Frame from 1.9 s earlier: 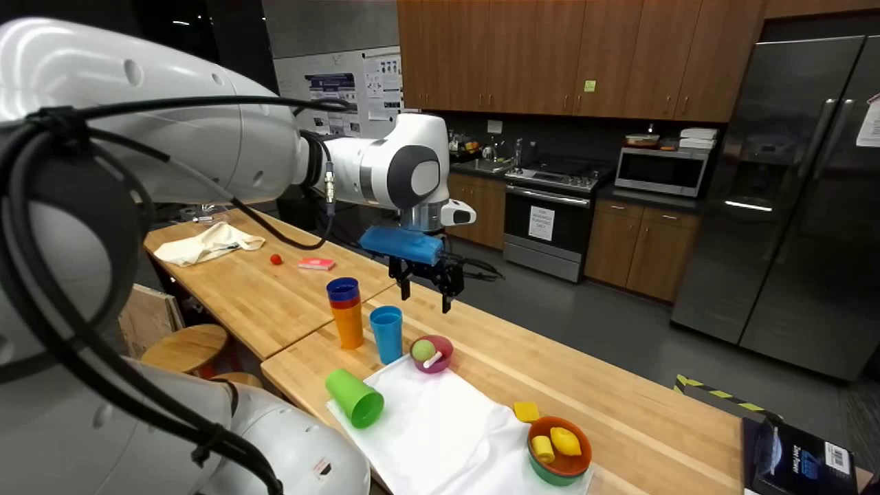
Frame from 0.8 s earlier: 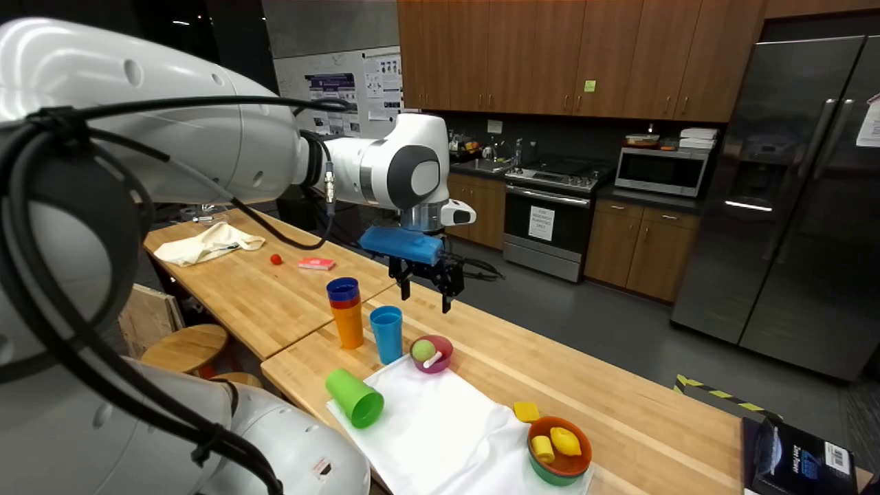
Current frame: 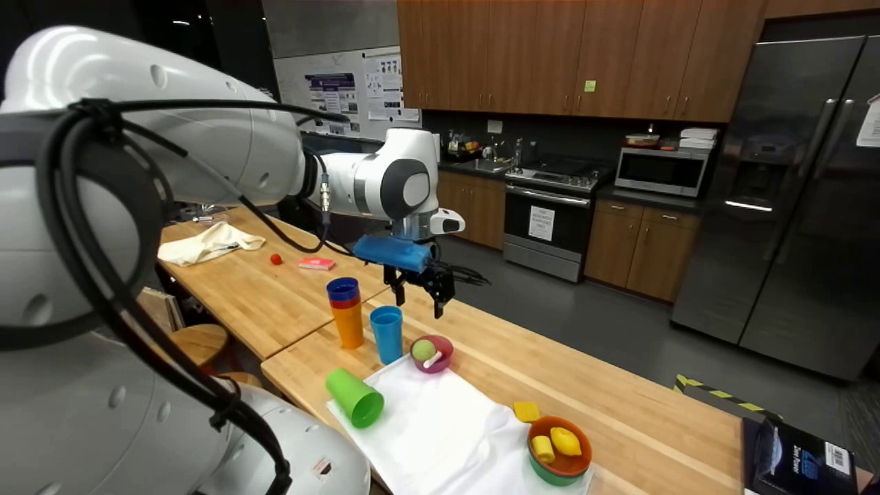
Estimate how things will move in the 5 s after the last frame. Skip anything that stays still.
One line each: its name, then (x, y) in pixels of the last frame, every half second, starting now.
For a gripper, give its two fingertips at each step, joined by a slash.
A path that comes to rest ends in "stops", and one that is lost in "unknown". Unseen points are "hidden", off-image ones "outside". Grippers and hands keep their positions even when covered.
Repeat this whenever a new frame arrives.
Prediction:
gripper: (438, 317)/(402, 306) (427, 317)/(397, 300) (426, 306)/(403, 282) (427, 307)/(407, 282) (427, 307)/(407, 283) (421, 329)/(402, 307) (420, 335)/(402, 319) (422, 334)/(405, 318) (421, 336)/(404, 321) (424, 337)/(406, 323) (422, 327)/(405, 307)

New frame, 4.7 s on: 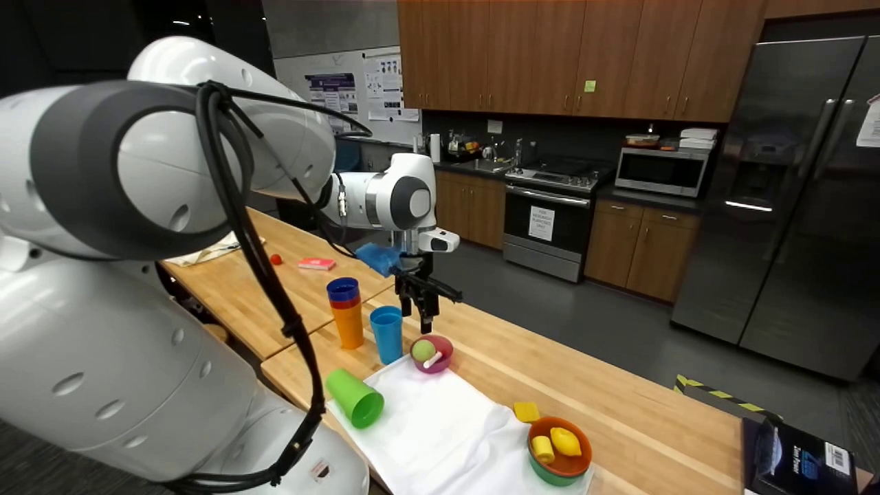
gripper: (426, 333)/(407, 318) (420, 324)/(402, 303) (418, 326)/(398, 304) (422, 338)/(402, 318) (426, 347)/(408, 331) (427, 349)/(409, 336) (427, 349)/(409, 337) (436, 341)/(410, 328) (435, 341)/(405, 327) (431, 364)/(402, 354) (430, 365)/(401, 357)

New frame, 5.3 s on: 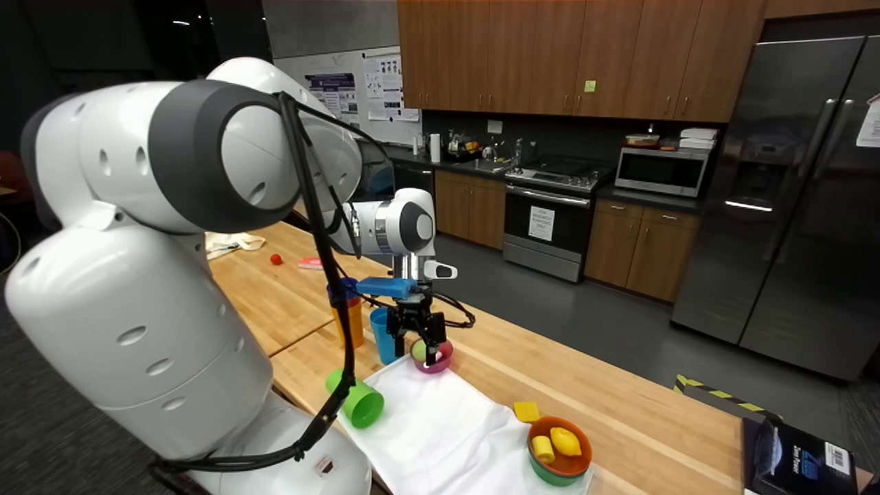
gripper: (430, 365)/(401, 357) (428, 368)/(399, 360) (433, 376)/(403, 366) (447, 402)/(414, 386) (447, 403)/(414, 386) (446, 404)/(414, 387) (436, 424)/(403, 406) (429, 430)/(397, 407) (429, 425)/(402, 397) stops

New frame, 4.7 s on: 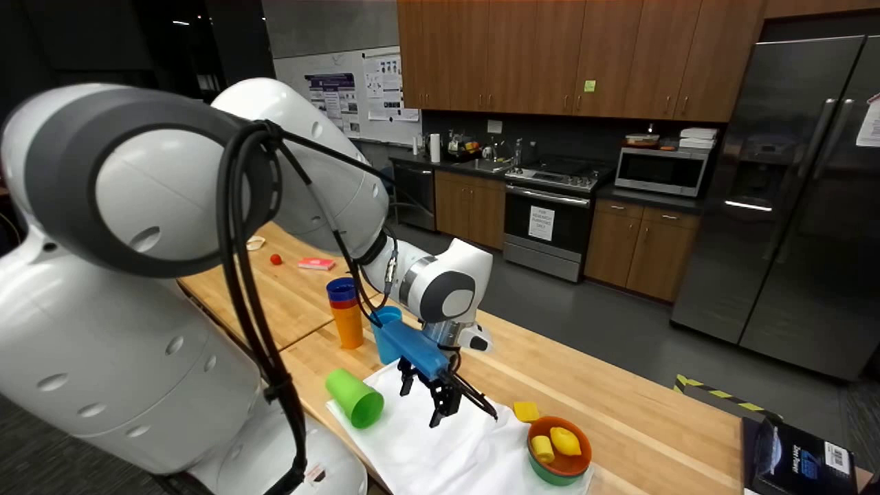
gripper: (433, 425)/(405, 397) (423, 425)/(397, 395) (410, 424)/(386, 391) (402, 430)/(376, 397) (400, 434)/(374, 401) (399, 435)/(373, 401) (396, 432)/(370, 398) (395, 431)/(369, 397) (393, 430)/(367, 396) (389, 423)/(364, 389) (385, 411)/(361, 378)

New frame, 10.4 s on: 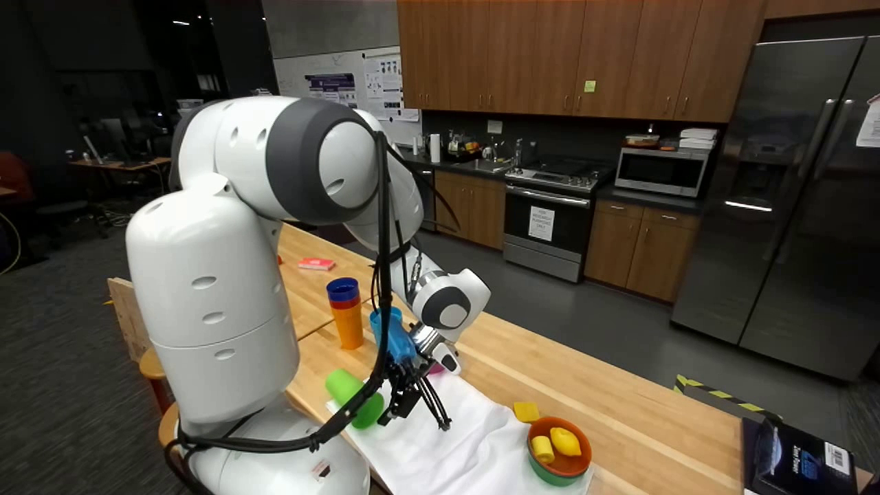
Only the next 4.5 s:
gripper: (380, 423)/(370, 393) (379, 425)/(369, 395) (384, 427)/(375, 398) (392, 421)/(385, 391) (396, 411)/(391, 380) (402, 404)/(397, 373) (397, 417)/(393, 386) (396, 425)/(391, 394) stops

